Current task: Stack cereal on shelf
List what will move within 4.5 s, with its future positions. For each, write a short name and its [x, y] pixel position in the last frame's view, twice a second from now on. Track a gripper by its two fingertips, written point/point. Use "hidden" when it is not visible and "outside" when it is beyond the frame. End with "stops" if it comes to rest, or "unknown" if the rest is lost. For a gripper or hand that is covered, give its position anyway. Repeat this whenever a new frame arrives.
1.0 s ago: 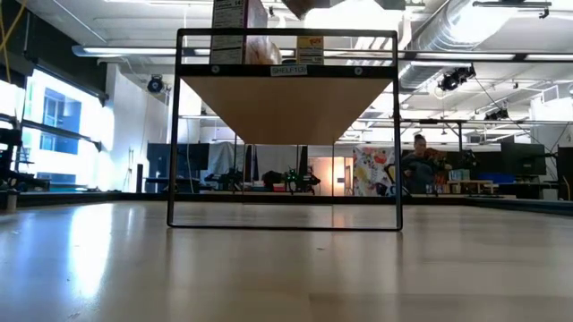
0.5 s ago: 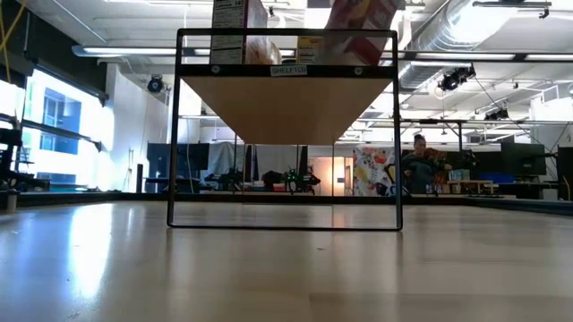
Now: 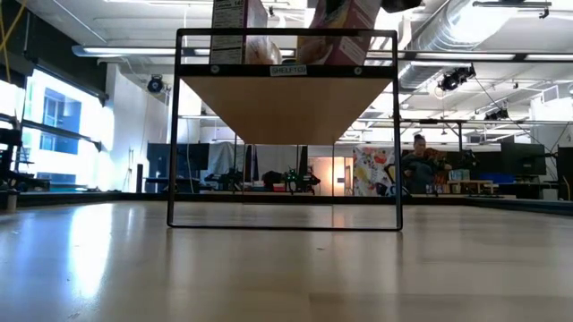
purple Raisin Bran cereal box: [338, 30] [333, 30] [328, 30] [324, 30] [322, 30] stops
robot's left gripper: outside outside outside outside outside outside outside [159, 15]/[159, 15] [153, 29]/[153, 29] [156, 44]/[156, 44]
robot's right gripper: [335, 17]/[345, 26] [324, 18]/[337, 30] [310, 7]/[334, 31] outside/[326, 20] outside outside outside outside [423, 31]/[423, 31] [455, 63]/[455, 63]

